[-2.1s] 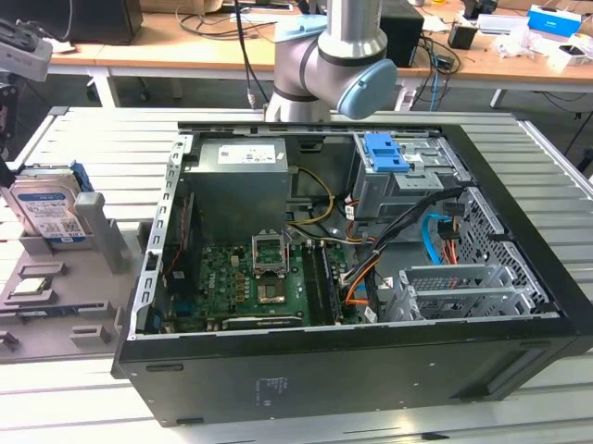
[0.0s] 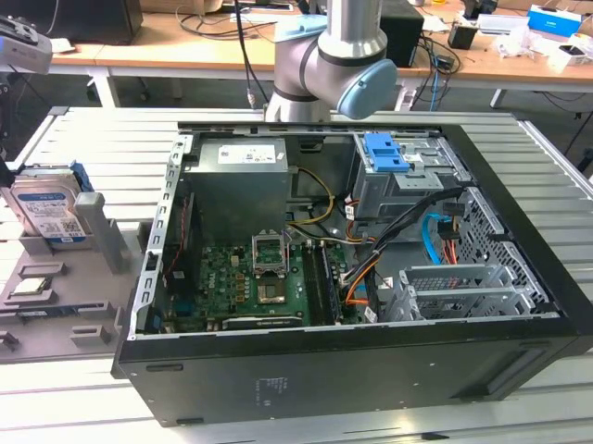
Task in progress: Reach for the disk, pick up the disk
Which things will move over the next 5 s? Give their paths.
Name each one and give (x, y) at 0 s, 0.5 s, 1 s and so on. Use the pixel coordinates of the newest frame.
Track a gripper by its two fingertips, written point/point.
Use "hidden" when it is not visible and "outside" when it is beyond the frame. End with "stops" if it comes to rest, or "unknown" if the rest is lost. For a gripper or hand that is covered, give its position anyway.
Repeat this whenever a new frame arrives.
gripper: (3, 186)/(3, 186) (6, 183)/outside (10, 177)/outside (12, 174)/outside (16, 168)/outside (19, 164)/(0, 185) (23, 158)/(5, 178) (26, 154)/(9, 174) (23, 157)/(5, 177) (25, 159)/(10, 178) (26, 169)/(13, 188)

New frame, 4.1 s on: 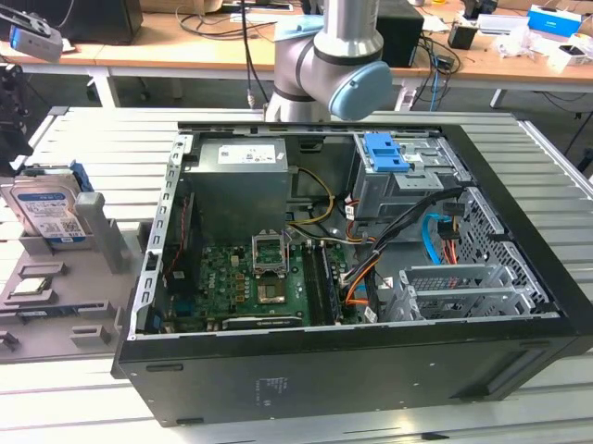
gripper: (24, 158)/(7, 177) (25, 161)/(10, 180) (27, 170)/(14, 190) (31, 178)/(20, 197) (35, 185)/(25, 205) (35, 186)/(25, 205) (34, 188)/(26, 203) stops

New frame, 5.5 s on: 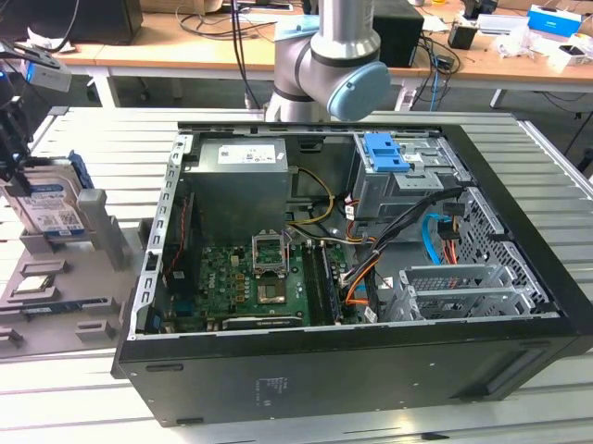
hard disk in blue caddy: (50, 200) (47, 195) (45, 191) (42, 186) (40, 181) (37, 175) (34, 168) (31, 162) (28, 156) (24, 148) (21, 141)
gripper: (29, 182)/(22, 196) (27, 179)/(20, 192) (23, 172)/(15, 186) (21, 168)/(12, 181) (18, 163)/(9, 176) (14, 156)/(5, 170) (10, 150)/(1, 163) (5, 142)/outside (1, 136)/outside outside outside

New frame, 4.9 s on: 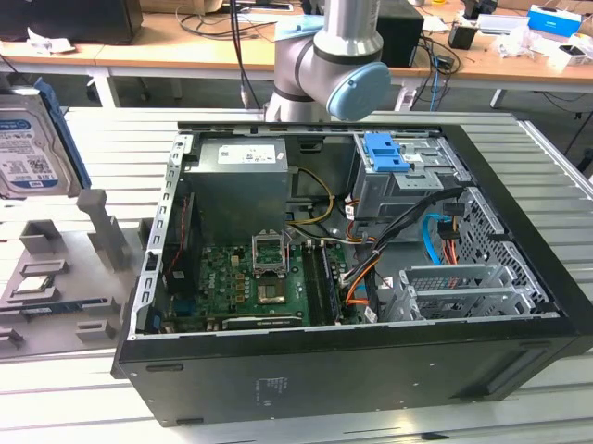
hard disk in blue caddy: (21, 142) (18, 136) (14, 129) (10, 121) (6, 111) (3, 104) (2, 97) (1, 89) (1, 81) (0, 74) (0, 69)

